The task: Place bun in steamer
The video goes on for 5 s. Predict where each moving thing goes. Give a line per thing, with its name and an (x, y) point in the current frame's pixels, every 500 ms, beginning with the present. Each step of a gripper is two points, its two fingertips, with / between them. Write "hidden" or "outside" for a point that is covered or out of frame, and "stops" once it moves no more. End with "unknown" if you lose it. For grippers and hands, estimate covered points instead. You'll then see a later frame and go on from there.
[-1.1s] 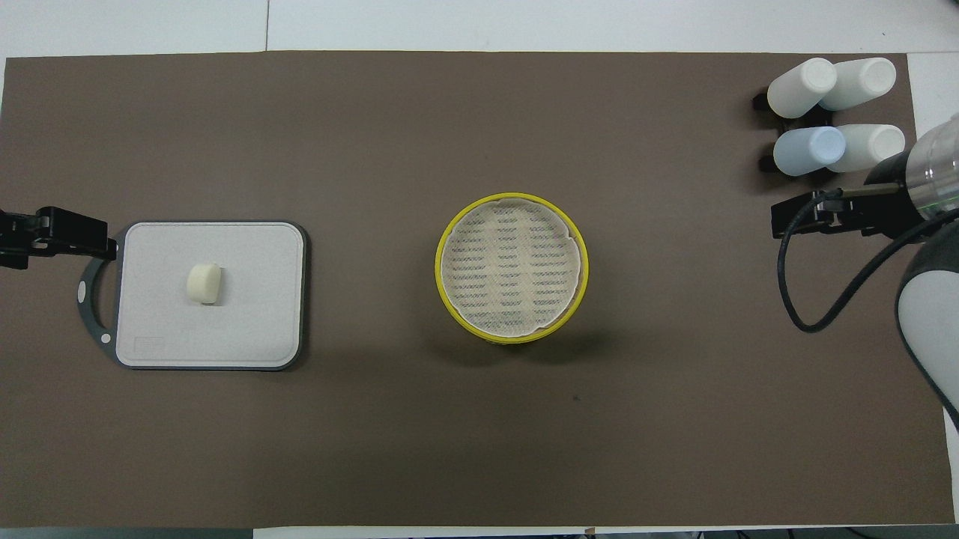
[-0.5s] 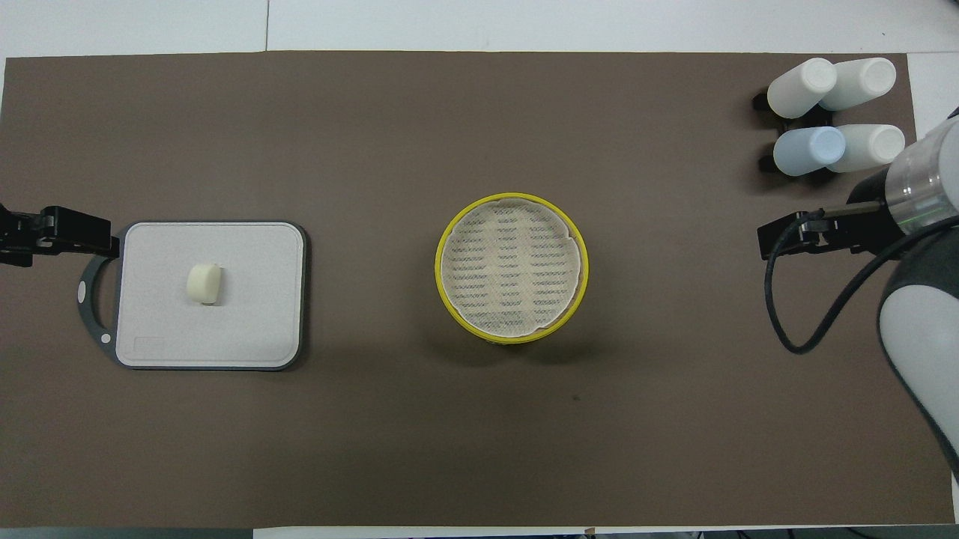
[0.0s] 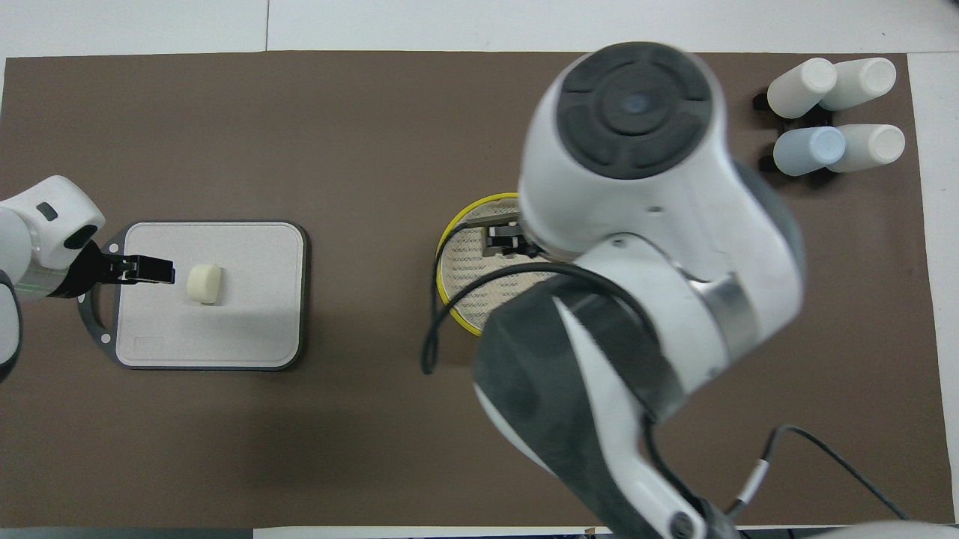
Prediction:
small white bun: (204, 283) (204, 283) (204, 283) (204, 283) (202, 282) (238, 256) (380, 240) hidden hidden (491, 264) (491, 264)
yellow-rimmed woven steamer lid: (511, 268) (511, 268) (511, 268) (511, 268) (526, 257) (542, 246) hidden hidden (838, 249) (815, 241) (693, 236)
robot's left gripper: (167, 274)/(104, 275) (211, 284)/(157, 284) (226, 278)/(176, 276) (221, 280)/(183, 277) (210, 277)/(193, 276) (212, 255)/(196, 255) (395, 214)/(377, 220) (499, 253)/(483, 257) (504, 255)/(477, 261) (498, 237)/(443, 254) (334, 205)/(267, 224)
robot's right gripper: (588, 241)/(511, 248) (468, 243)/(408, 247) (461, 251)/(412, 254) (448, 264)/(424, 266) (443, 267)/(438, 267) (521, 232)/(515, 233) (709, 245)/(702, 247) (773, 257)/(767, 258) (763, 264)/(756, 266) (741, 262)/(734, 264) (573, 260)/(567, 262)

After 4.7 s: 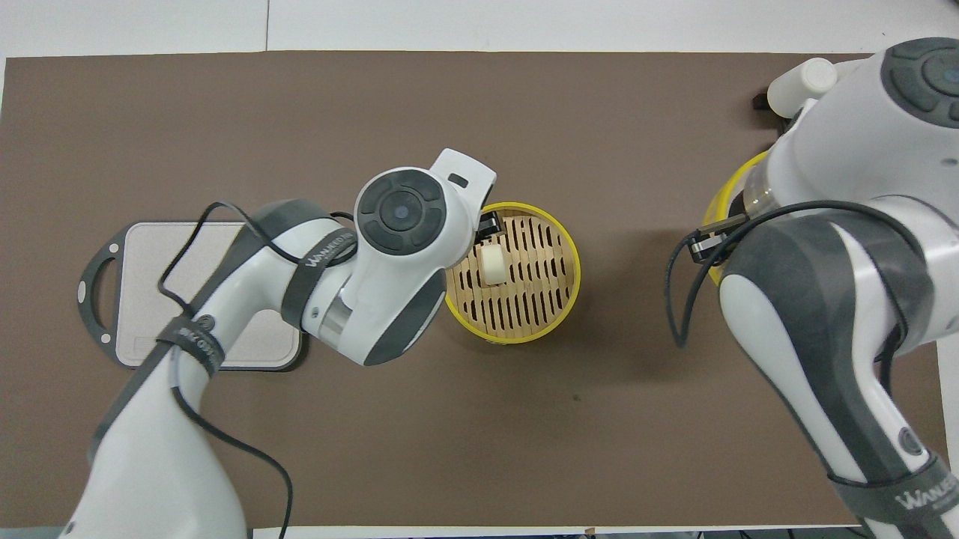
yellow-rimmed woven steamer lid: (799, 235) (643, 238) (562, 243) (514, 251) (511, 259) (511, 265) stops
robot's left gripper: (452, 226)/(393, 245) (257, 207)/(186, 222) (156, 235)/(77, 244) (145, 260)/(62, 269) stops
robot's right gripper: (685, 250)/(679, 252) (501, 262)/(496, 263) (445, 262)/(440, 264) (445, 258)/(440, 259) (442, 267)/(437, 268) (441, 273)/(436, 274) (454, 276)/(434, 278) (502, 241)/(441, 243) (716, 214)/(639, 212) (825, 236)/(745, 238) (839, 255)/(757, 257)

